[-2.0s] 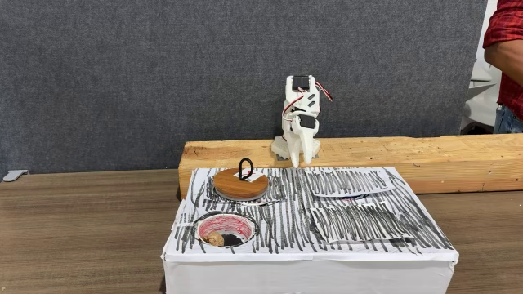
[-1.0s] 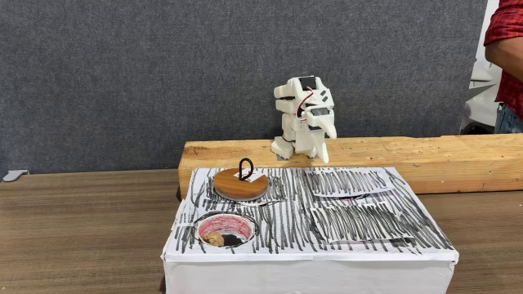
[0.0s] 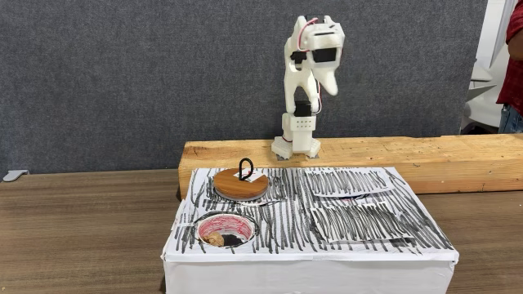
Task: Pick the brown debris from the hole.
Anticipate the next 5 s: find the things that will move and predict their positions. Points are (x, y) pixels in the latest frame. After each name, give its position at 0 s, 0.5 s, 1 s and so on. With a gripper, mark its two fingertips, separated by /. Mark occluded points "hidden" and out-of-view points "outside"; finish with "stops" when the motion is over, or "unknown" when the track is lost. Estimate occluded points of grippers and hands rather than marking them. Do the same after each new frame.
white robot gripper: (338, 41)/(334, 95) (185, 48)/(204, 105) (192, 90)/(213, 124) (199, 131)/(222, 143) (229, 160)/(240, 163) (231, 193)/(243, 188) (212, 208)/(227, 201) (218, 214)/(231, 206) (223, 224)/(238, 212) (221, 232)/(238, 216) (220, 236)/(239, 219)

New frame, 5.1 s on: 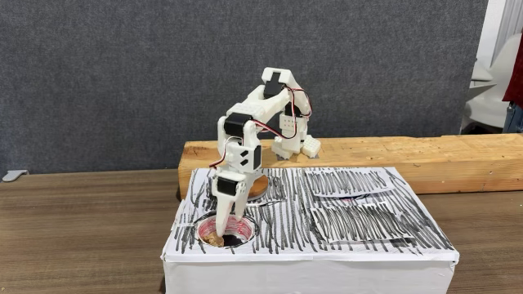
brown crumpled paper ball: (214, 240) (214, 240) (214, 240) (214, 240) (214, 241) (215, 241) (215, 241) (216, 238) (218, 233) (218, 231) (226, 208)
white robot gripper: (220, 236)/(239, 220) (220, 239)/(238, 223) (206, 233)/(226, 220) (206, 236)/(226, 224) (209, 242)/(229, 231) (212, 245)/(231, 236) (213, 246)/(232, 238) (217, 244)/(232, 238) (224, 241)/(231, 238) (226, 239)/(231, 238) (235, 210)/(240, 209)

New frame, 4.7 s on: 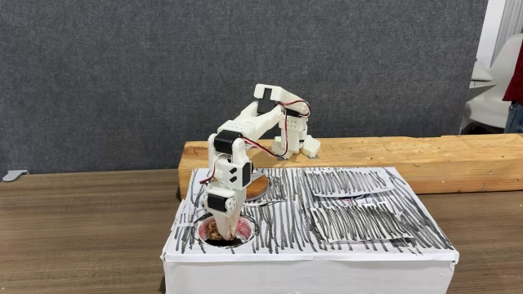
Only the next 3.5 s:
brown crumpled paper ball: (218, 231) (232, 193) (267, 161) (312, 148) (337, 171) (367, 204) stops
white robot gripper: (226, 239)/(231, 238) (241, 191)/(245, 189) (275, 153)/(278, 151) (318, 140)/(318, 138) (324, 142)/(324, 139) stops

